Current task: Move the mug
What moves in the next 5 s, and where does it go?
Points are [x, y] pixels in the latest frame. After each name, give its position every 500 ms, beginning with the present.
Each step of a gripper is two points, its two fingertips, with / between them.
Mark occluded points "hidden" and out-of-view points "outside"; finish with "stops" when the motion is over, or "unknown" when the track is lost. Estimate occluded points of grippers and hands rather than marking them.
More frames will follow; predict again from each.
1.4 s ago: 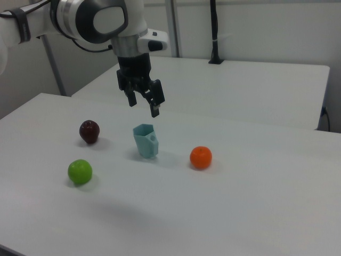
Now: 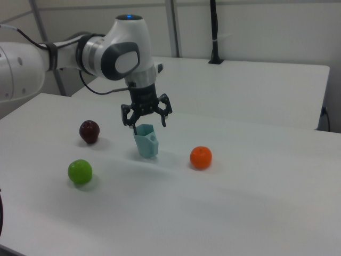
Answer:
light blue mug: [146, 141] [146, 141] [146, 141] [146, 141] [146, 140] [146, 140] [147, 140] [147, 139] [145, 138] [142, 136] [139, 146]
gripper: [164, 126]/[138, 134] [169, 134]/[146, 144] [169, 136]/[148, 146] [166, 143]/[151, 150] [163, 144]/[155, 149] [161, 144]/[156, 148] [161, 144]/[155, 148] [157, 141]/[151, 144] [143, 131]/[137, 132] [140, 136]/[133, 137] [140, 156]/[134, 155]

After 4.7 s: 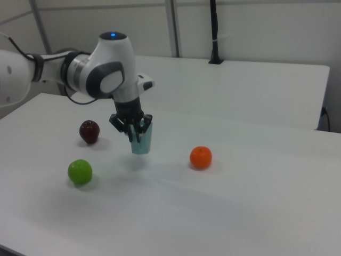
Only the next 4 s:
light blue mug: [141, 136] [138, 151] [135, 166] [134, 172] [130, 174] stops
gripper: [140, 141]/[134, 141] [139, 159]/[133, 158] [129, 173]/[123, 172] [128, 177]/[122, 175] [125, 184]/[117, 181] [127, 188]/[110, 182] [130, 151]/[104, 143] [120, 120]/[98, 114] [117, 115]/[96, 108]

